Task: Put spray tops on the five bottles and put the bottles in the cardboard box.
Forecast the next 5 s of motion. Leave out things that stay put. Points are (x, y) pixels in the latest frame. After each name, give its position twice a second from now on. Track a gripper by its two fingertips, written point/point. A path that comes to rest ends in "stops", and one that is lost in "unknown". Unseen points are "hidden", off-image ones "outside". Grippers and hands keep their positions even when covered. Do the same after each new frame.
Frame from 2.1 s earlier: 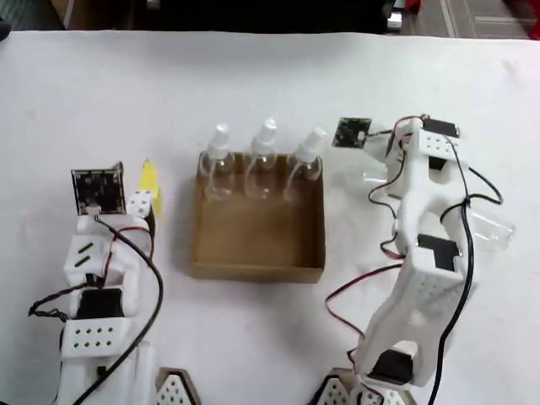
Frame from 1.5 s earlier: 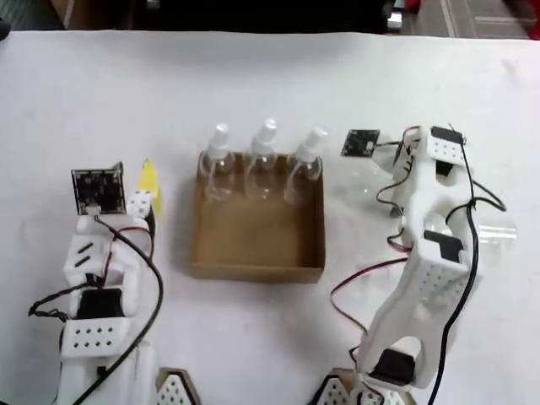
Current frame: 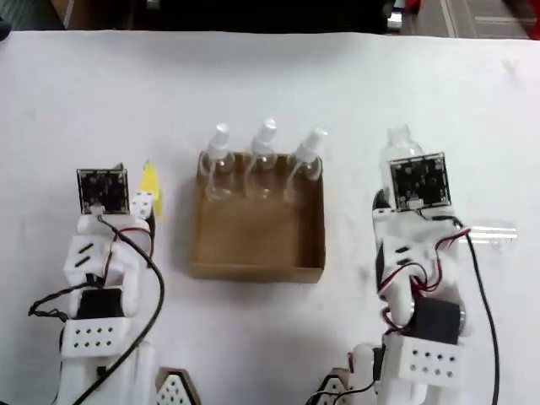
clear plastic bottle: (403, 169) (415, 173) (422, 151) (435, 203) (448, 255) (459, 299) stops
right gripper: (381, 189)/(420, 181) (391, 165)/(426, 172) (397, 154)/(430, 163) (416, 211)/(443, 206) (434, 268)/(456, 249) (450, 316)/(469, 285) (450, 319)/(471, 284) (443, 314)/(465, 278) (435, 308)/(455, 273) (431, 301)/(448, 274) (429, 299)/(444, 275)

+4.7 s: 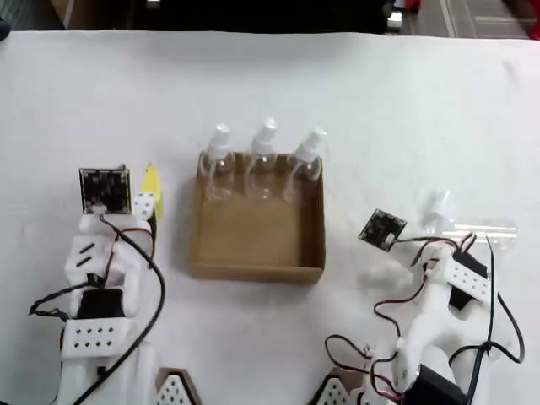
clear plastic bottle: (461, 302) (456, 300) hidden hidden (302, 214) (242, 221) (226, 223) (213, 227) (209, 233) stops
right gripper: (430, 299)/(445, 275) (429, 299)/(443, 275) (402, 267)/(421, 247) (375, 236)/(400, 219) (294, 174)/(307, 168) (224, 186)/(233, 180) (205, 185)/(215, 179) (190, 186)/(200, 180) (186, 192)/(202, 181) (190, 190)/(215, 170) (334, 181)/(374, 155)

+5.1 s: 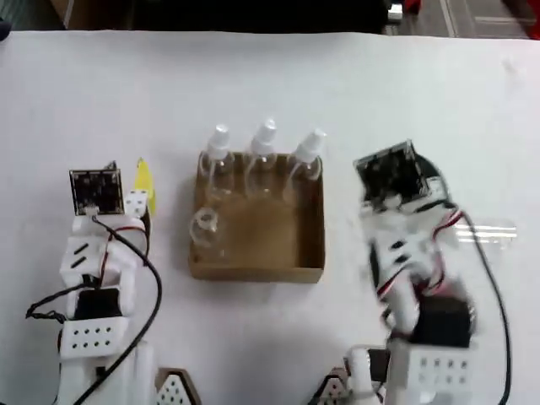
white spray top with tube: (390, 276) (390, 276) (390, 276) (390, 276) (390, 276) hidden hidden hidden (268, 153) (222, 159) (214, 176)
left gripper: (114, 160)/(141, 157) (114, 160)/(141, 157) (114, 160)/(141, 157) (114, 160)/(141, 156) (114, 160)/(141, 156) (114, 160)/(141, 156) (114, 160)/(141, 156) (106, 159)/(133, 155) (97, 159)/(125, 153) stops
right gripper: (370, 179)/(413, 152) (393, 258)/(418, 224) (384, 283)/(403, 250) (378, 287)/(391, 256) (377, 283)/(384, 264) (383, 267)/(391, 252) (356, 218)/(373, 205) (307, 164)/(328, 152) (255, 122)/(278, 111) (204, 126)/(225, 115) (197, 146)/(221, 136)

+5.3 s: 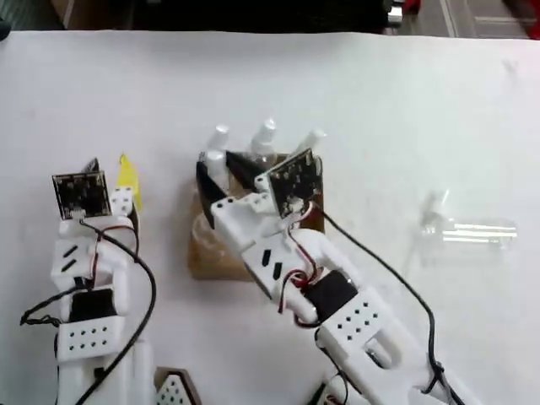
clear plastic bottle: (470, 233) (470, 233) (470, 233) (470, 233) (470, 233) (470, 233) (470, 233) (453, 229) (424, 221) (322, 210) (291, 222)
white spray top with tube: (214, 187) (207, 217) stops
right gripper: (199, 161)/(226, 152) (219, 146)/(257, 128) (378, 137)/(419, 128) (462, 170)/(496, 157) (442, 224)/(462, 193) (436, 243)/(446, 214) (436, 240)/(444, 217) (414, 223)/(426, 204) (377, 196)/(397, 181) (300, 187)/(320, 176) (271, 198)/(288, 191)

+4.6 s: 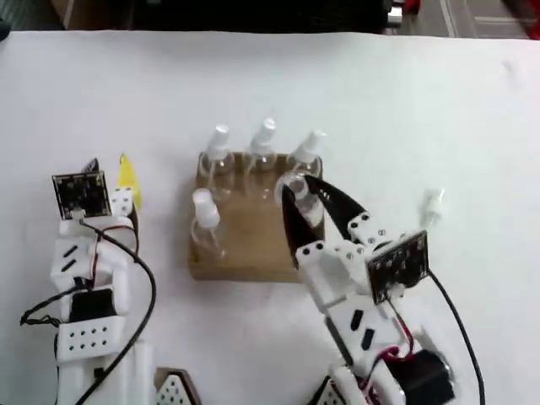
clear plastic bottle: (302, 208) (288, 226) (288, 230) (290, 232) (290, 234) stops
right gripper: (285, 185)/(305, 175) (268, 201)/(284, 195) (268, 204)/(287, 197) (274, 203)/(297, 195) (299, 191)/(329, 182) (324, 179)/(362, 169) (418, 159)/(464, 165) (478, 164)/(520, 173) (450, 178)/(486, 189) (431, 190)/(464, 201) (426, 192)/(458, 202)

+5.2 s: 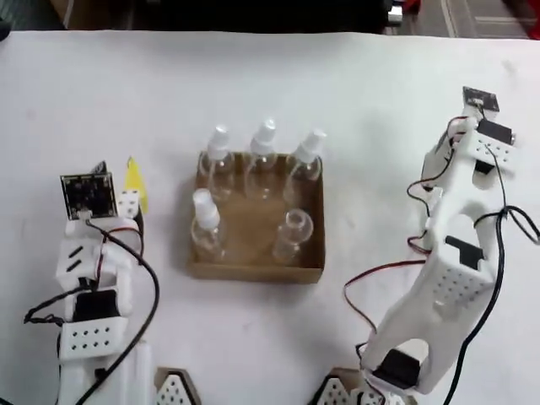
white spray top with tube: (429, 224) (429, 224) (429, 224) hidden hidden hidden (406, 191) (337, 179) (317, 168) (330, 161) (330, 159)
right gripper: (426, 191)/(458, 201) (426, 201)/(450, 208) (424, 191)/(442, 198) (419, 154)/(439, 158) (427, 156)/(450, 159) (434, 158)/(460, 160) (404, 156)/(433, 152) (335, 140)/(362, 130) (320, 122)/(341, 118) (337, 117)/(358, 114) (337, 114)/(356, 112)

